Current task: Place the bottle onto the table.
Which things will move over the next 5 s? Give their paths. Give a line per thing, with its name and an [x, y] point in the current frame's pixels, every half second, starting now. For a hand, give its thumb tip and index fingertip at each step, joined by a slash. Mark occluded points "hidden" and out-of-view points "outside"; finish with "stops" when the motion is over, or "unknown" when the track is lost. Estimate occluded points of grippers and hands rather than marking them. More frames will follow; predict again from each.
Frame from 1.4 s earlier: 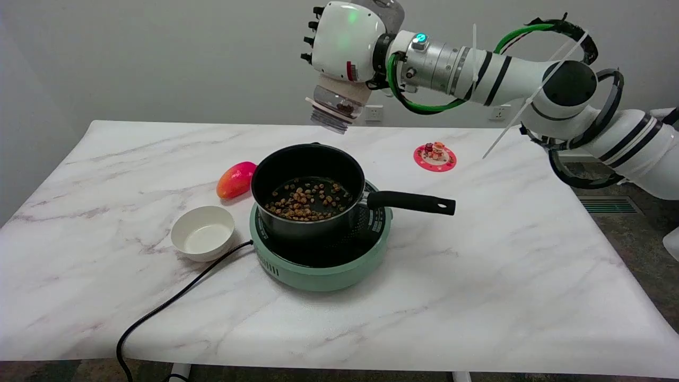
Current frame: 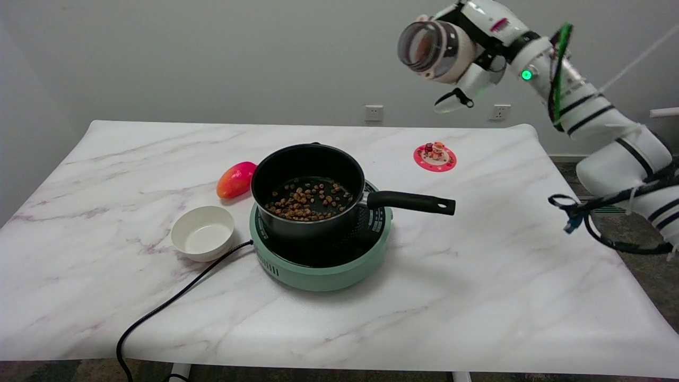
clear bottle with beige sleeve: [445, 53] [498, 94] [513, 125] [507, 140] [499, 146] [492, 152] [497, 156] [502, 161] [507, 165] stops
white five-fingered robot hand: [436, 108]/[420, 21] [468, 134]/[485, 78] [479, 150]/[504, 114] [473, 155]/[499, 131] [466, 158]/[493, 136] [459, 162]/[487, 141] [467, 170]/[494, 144] [475, 178]/[501, 147] [483, 188]/[509, 150] [505, 199]/[524, 151] [556, 213]/[571, 161]

